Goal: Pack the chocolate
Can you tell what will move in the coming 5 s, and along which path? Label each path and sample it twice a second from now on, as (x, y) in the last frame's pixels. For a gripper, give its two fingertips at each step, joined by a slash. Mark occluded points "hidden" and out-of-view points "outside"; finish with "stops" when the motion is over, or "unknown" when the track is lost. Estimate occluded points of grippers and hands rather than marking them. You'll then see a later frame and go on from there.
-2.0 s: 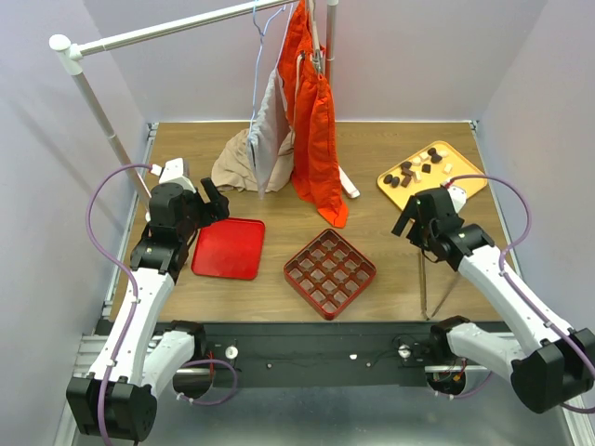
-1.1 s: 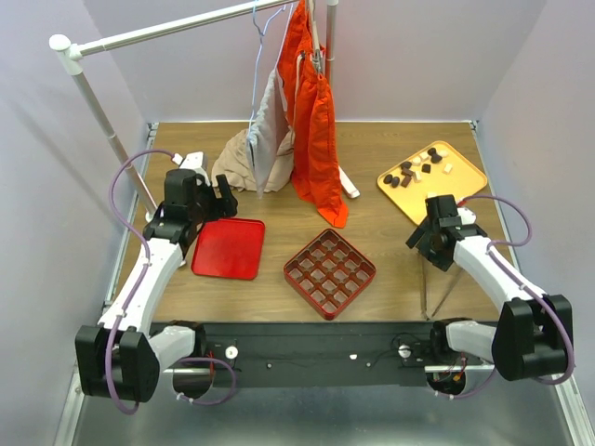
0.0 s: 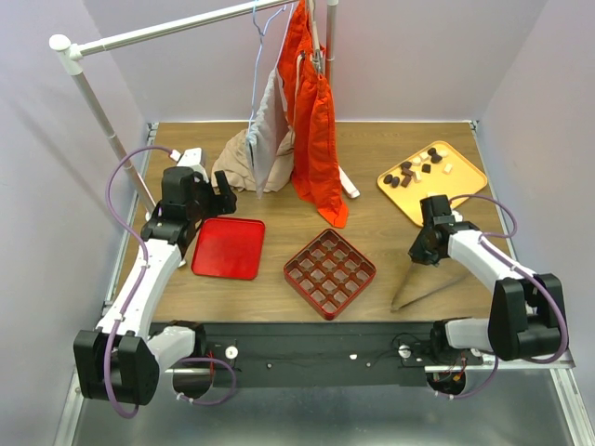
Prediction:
metal tongs: (428, 280) (416, 240) (416, 249) (415, 250) (415, 250) (415, 250) (412, 248) (408, 243) (406, 241) (409, 242) (406, 246)
dark oval chocolate: (395, 182) (395, 182) hidden (395, 182) (395, 182) (395, 182) (395, 182) (395, 182) (395, 181) (397, 173) (396, 170)
robot's right gripper: (415, 259)/(415, 259) (404, 220)/(404, 220) (393, 231)/(402, 231) (399, 230)/(429, 238) (408, 246)/(432, 265) (403, 257)/(428, 274) (392, 252)/(419, 264) (394, 243)/(422, 253) (393, 244)/(421, 254) (397, 247)/(417, 256) (400, 253)/(407, 256)

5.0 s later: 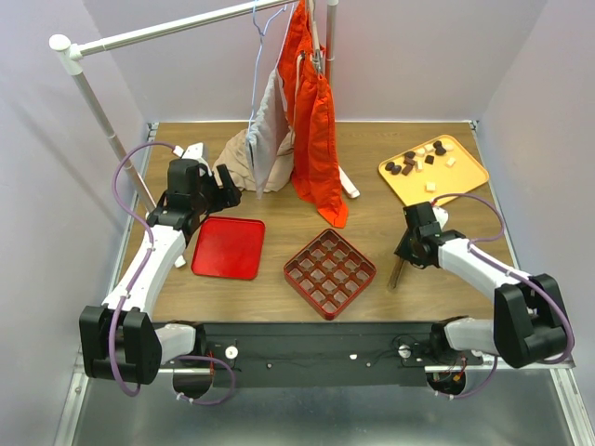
metal tongs: (406, 246) (403, 224) (389, 233) (393, 226) (409, 201) (430, 196) (432, 193) (429, 194) (429, 198) (431, 197) (435, 191)
robot's right gripper: (400, 253)/(407, 256) (397, 229)/(402, 231) (382, 239)/(393, 240) (387, 235)/(400, 236) (404, 202)/(418, 204) (424, 199)/(437, 202) (423, 198)/(435, 202) (423, 200)/(436, 204) (424, 203)/(438, 207) (425, 204)/(437, 208) (435, 196)/(435, 196)

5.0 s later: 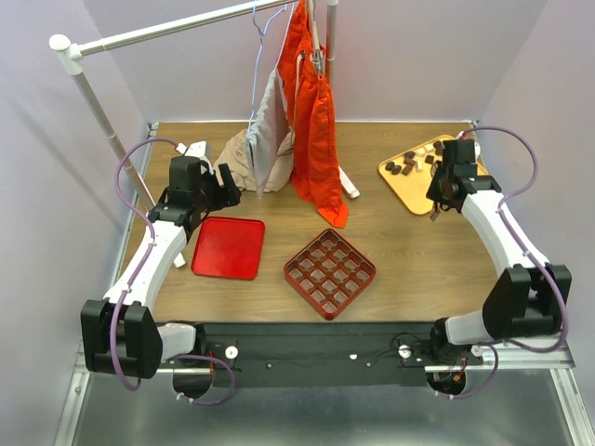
metal tongs: (435, 190) (413, 211) (381, 233) (365, 247) (358, 255) (356, 260) (358, 251) (370, 233) (414, 202) (411, 182) (408, 179)
robot's left gripper: (215, 196)/(239, 192) (212, 191)/(237, 186) (213, 179)/(237, 173) (213, 179)/(237, 173) (213, 179)/(237, 173) (213, 179)/(237, 173) (213, 180)/(237, 174) (212, 181)/(236, 175) stops
robot's right gripper: (435, 196)/(435, 196) (413, 216)/(413, 216) (383, 239)/(383, 239) (366, 253)/(366, 253) (362, 262)/(362, 262) (355, 266)/(363, 264) (356, 265)/(361, 264) (368, 238)/(373, 237) (412, 206)/(417, 207) (406, 191)/(412, 193) (402, 186)/(411, 188)

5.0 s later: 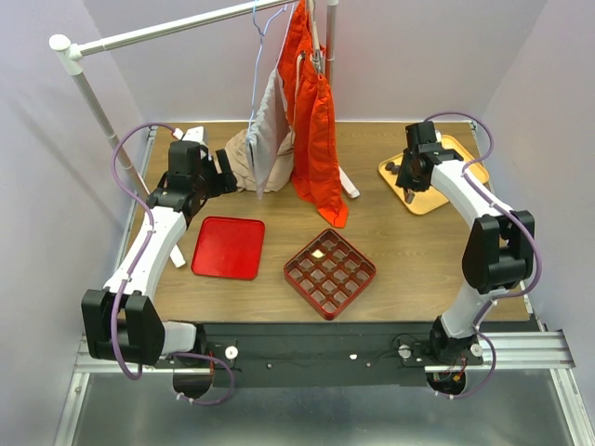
metal tongs: (408, 179) (408, 181) (410, 180) (409, 182) (411, 183) (414, 185) (408, 208) (382, 237) (376, 253) (377, 256) (382, 248)
robot's right gripper: (402, 186)/(411, 188) (403, 186)/(412, 188) (405, 185)/(415, 188) (404, 188)/(416, 191) (403, 192)/(414, 194) (413, 189)/(417, 190) (406, 213)/(411, 214) (376, 245)/(380, 245) (374, 259)/(378, 259) (375, 265)/(380, 265) (372, 267)/(383, 265)

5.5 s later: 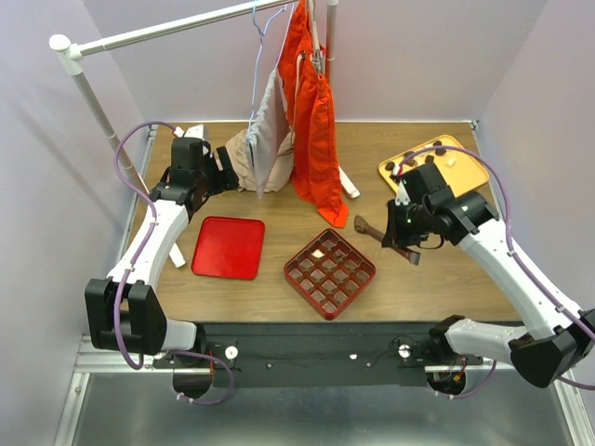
metal tongs: (386, 240) (420, 194) (415, 182) (407, 184) (401, 188) (399, 187) (407, 185) (397, 209) (387, 233) (366, 259) (357, 267)
robot's right gripper: (386, 244)/(386, 244) (419, 196)/(420, 196) (411, 187)/(418, 189) (402, 188)/(412, 191) (398, 193)/(408, 196) (397, 189)/(408, 192) (404, 193)/(412, 195) (410, 200)/(417, 202) (384, 238)/(390, 238) (366, 264)/(372, 263) (357, 274)/(362, 272)

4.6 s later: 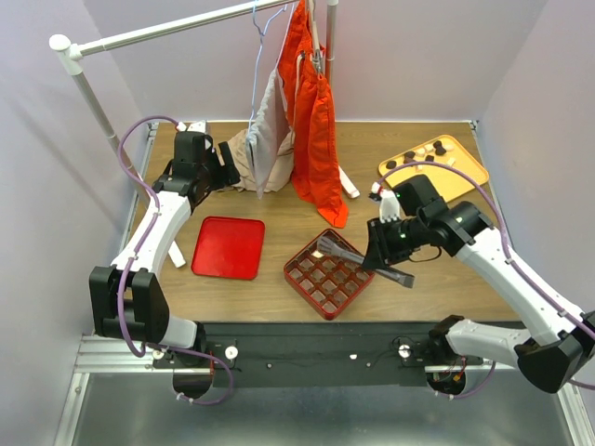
metal tongs: (363, 262) (356, 268) (349, 270) (347, 269) (349, 266) (357, 251) (395, 211) (423, 187) (427, 181) stops
robot's left gripper: (214, 180)/(238, 173) (213, 177)/(237, 170) (213, 177)/(237, 171) (213, 177)/(237, 171) (213, 177)/(237, 171) (213, 177)/(237, 171) (210, 178)/(235, 171) (213, 181)/(238, 177) (219, 184)/(243, 182) stops
robot's right gripper: (363, 267)/(369, 266) (356, 274)/(361, 271) (346, 276)/(355, 273) (346, 275)/(355, 271) (348, 272)/(357, 268) (356, 258)/(357, 258) (391, 214)/(392, 214) (423, 192)/(427, 193) (422, 186)/(432, 189) stops

